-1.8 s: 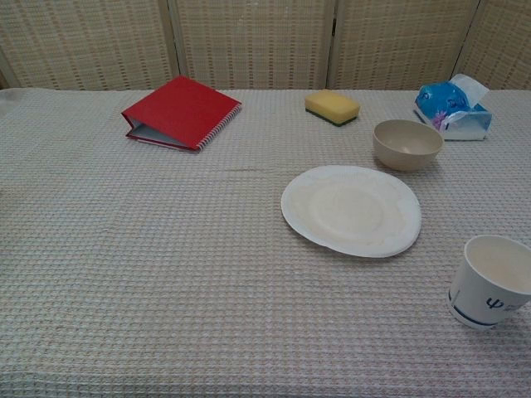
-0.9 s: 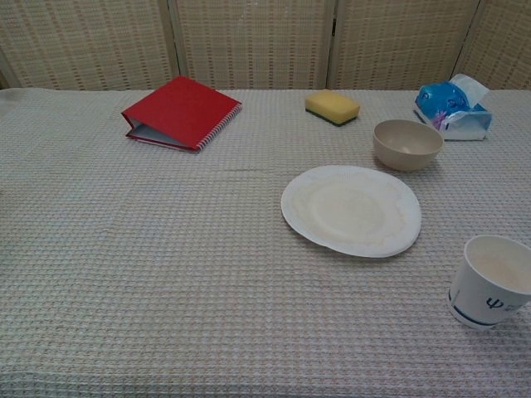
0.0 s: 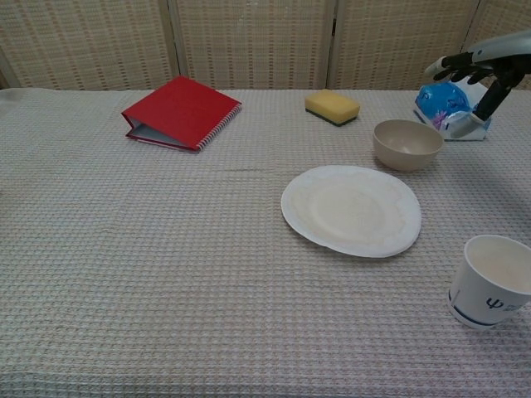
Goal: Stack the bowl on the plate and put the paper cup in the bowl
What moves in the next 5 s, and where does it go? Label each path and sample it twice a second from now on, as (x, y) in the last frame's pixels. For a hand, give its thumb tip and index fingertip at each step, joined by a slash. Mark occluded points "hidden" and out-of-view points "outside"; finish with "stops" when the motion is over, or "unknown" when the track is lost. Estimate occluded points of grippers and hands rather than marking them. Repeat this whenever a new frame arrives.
beige bowl: (407, 145) (407, 145) (411, 146) (411, 146) (412, 147) (411, 148) (408, 145) (393, 150) (374, 176) (366, 190) (366, 191)
five-fingered robot hand: (451, 136)/(426, 73) (426, 149)/(406, 95) (404, 154)/(385, 109) (409, 152)/(389, 103) (411, 154)/(391, 102) (405, 162)/(386, 116) (402, 153)/(383, 117) (391, 161)/(361, 120) (375, 191)/(340, 146) (367, 208)/(326, 150) (396, 193)/(340, 121)

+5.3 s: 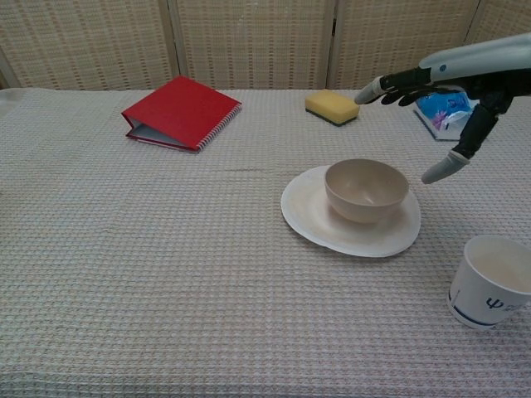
white paper cup: (492, 281) (492, 281) (492, 281) (490, 280) (470, 244) (435, 179) (389, 149) (373, 160) (375, 173) (363, 179) (368, 180)
five-fingered robot hand: (422, 180)/(356, 101) (520, 252)/(410, 168) (529, 293)/(431, 204) (527, 305)/(445, 238) (502, 261)/(436, 218) (461, 189)/(407, 152) (404, 153)/(368, 122) (383, 164)/(357, 133) (384, 179)/(358, 149) (398, 187)/(355, 140) (438, 151)/(380, 77)

